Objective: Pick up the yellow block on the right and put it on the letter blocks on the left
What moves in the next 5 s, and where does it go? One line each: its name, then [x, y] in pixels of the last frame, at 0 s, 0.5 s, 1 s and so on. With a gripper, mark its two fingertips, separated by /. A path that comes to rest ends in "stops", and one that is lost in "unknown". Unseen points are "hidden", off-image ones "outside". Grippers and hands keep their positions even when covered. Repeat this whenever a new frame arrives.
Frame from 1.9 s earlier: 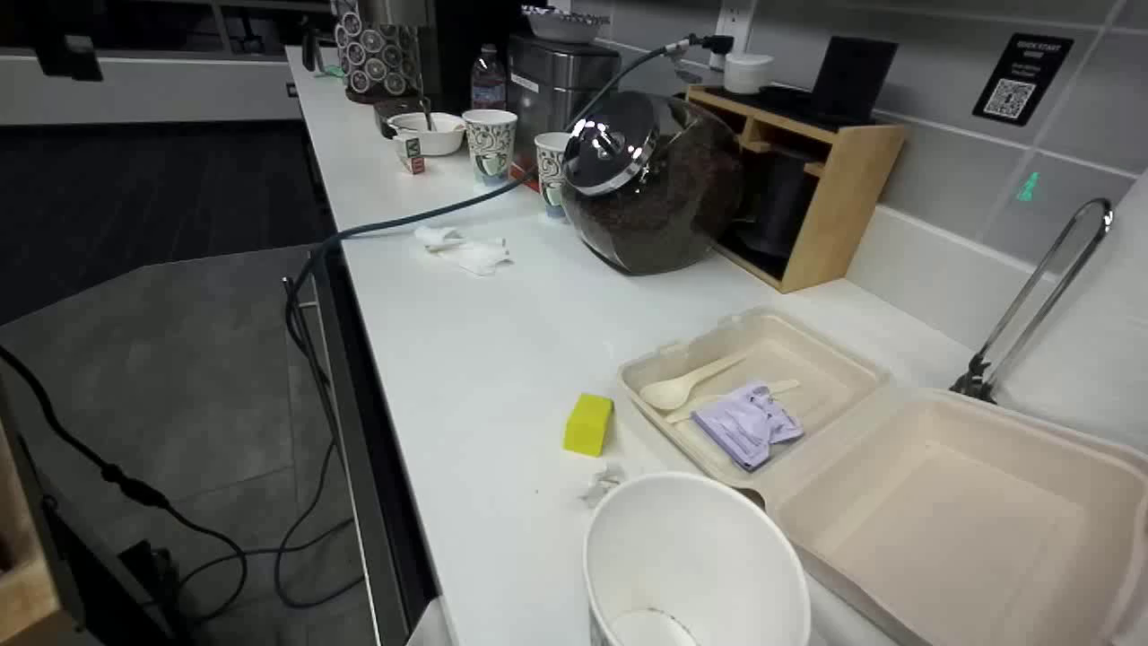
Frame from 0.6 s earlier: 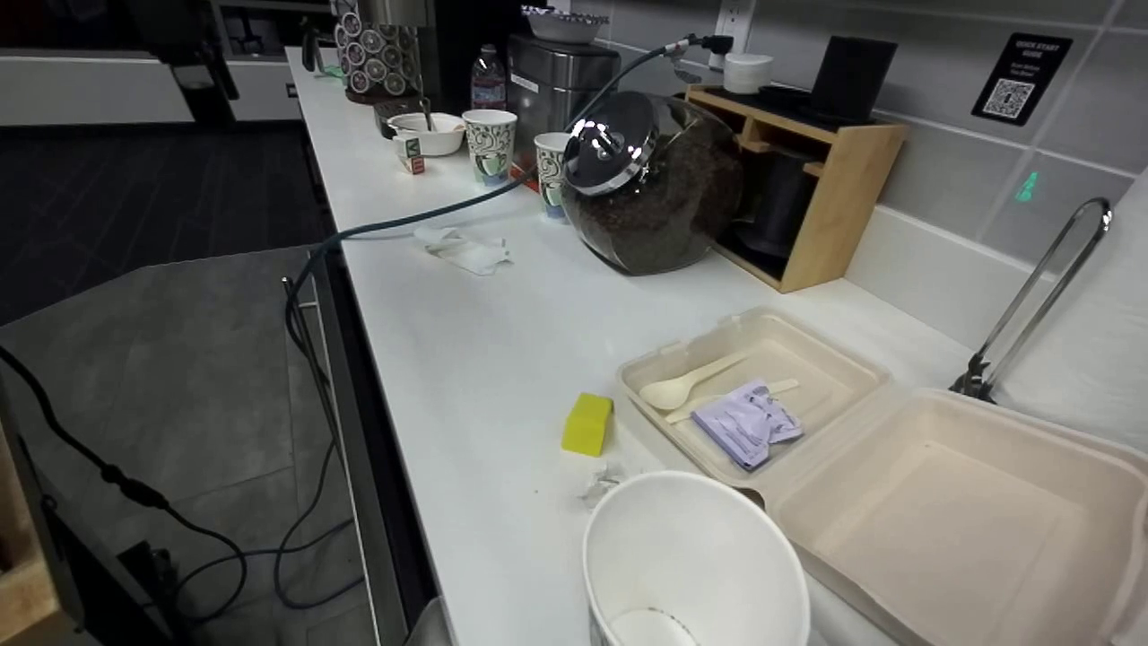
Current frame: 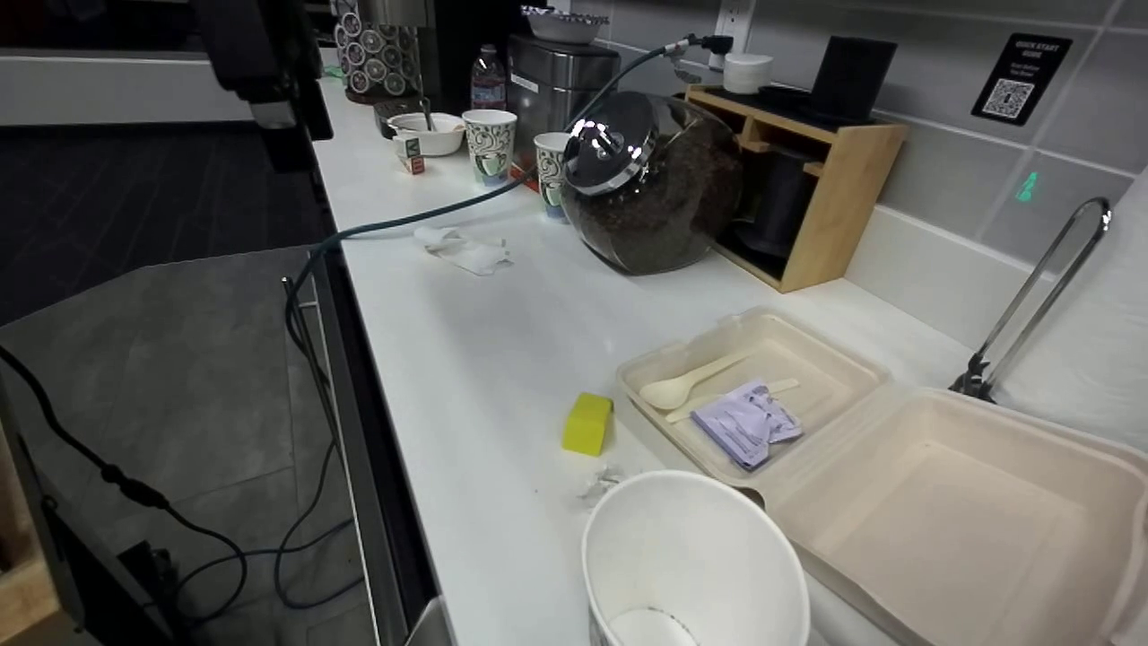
yellow block: [588, 424] [588, 424] [588, 424] [588, 424] [588, 424] [588, 424] [588, 424] [588, 424] [588, 424] [576, 421] [509, 392]
gripper: [303, 171]/[318, 144] [399, 167]/[355, 137] [474, 261]/[377, 213] [507, 434]/[398, 361] [565, 397]/[453, 354] [570, 415]/[464, 387] [563, 428]/[467, 401] [598, 423]/[499, 399] [623, 430]/[528, 409] [609, 451]/[560, 439] [529, 422]/[491, 415]

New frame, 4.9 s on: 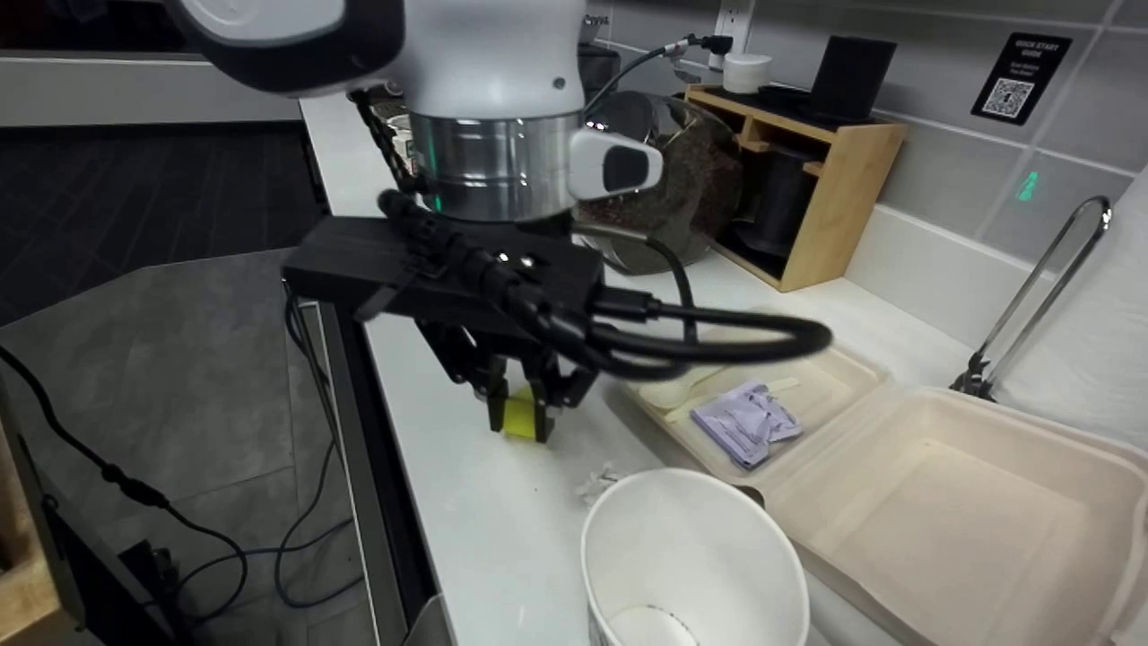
yellow block: [522, 411] [421, 271] [378, 205] [363, 160] [363, 124] [364, 88] [352, 84] [348, 90] [371, 99] [379, 111] [387, 121]
gripper: [546, 436]/[508, 428] [442, 288]/[405, 289] [384, 192]/[353, 196] [383, 190]/[352, 194] [363, 111]/[340, 120] [376, 86]/[359, 95] [371, 90]/[357, 96] [370, 96]/[357, 100] [394, 104]/[381, 108] [402, 117]/[388, 121] [407, 126]/[394, 129]

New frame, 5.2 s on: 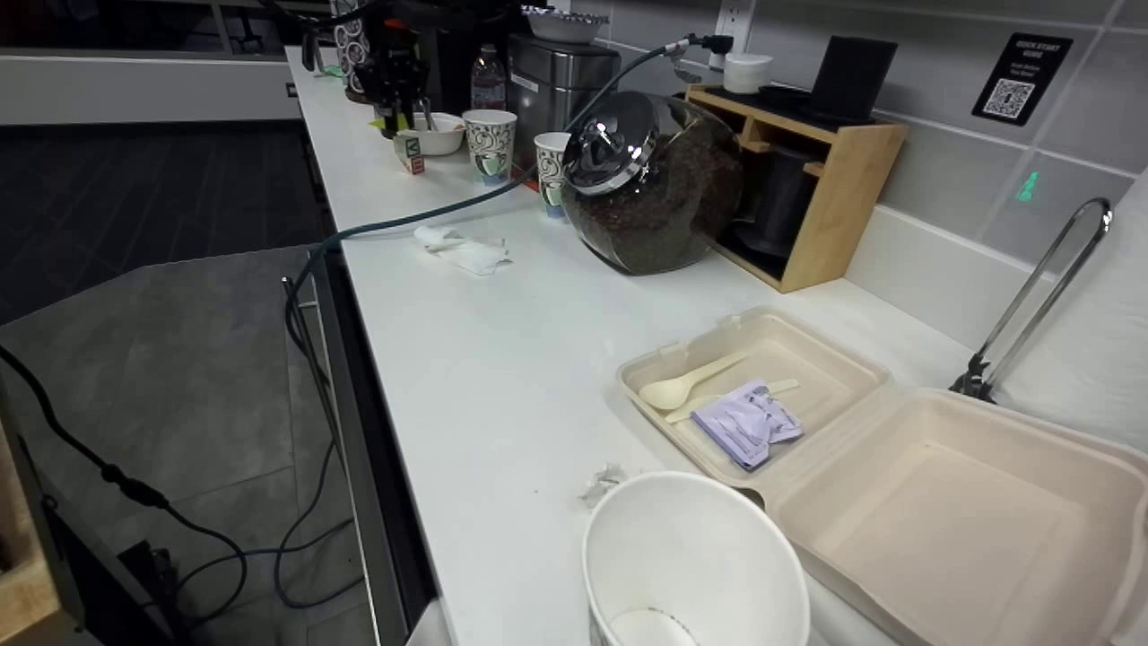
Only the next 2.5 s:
gripper: [409, 127]/[395, 131] [411, 130]/[398, 134] [417, 131]/[405, 135] [419, 133]/[406, 136] [423, 130]/[400, 137] [420, 88]/[381, 98]

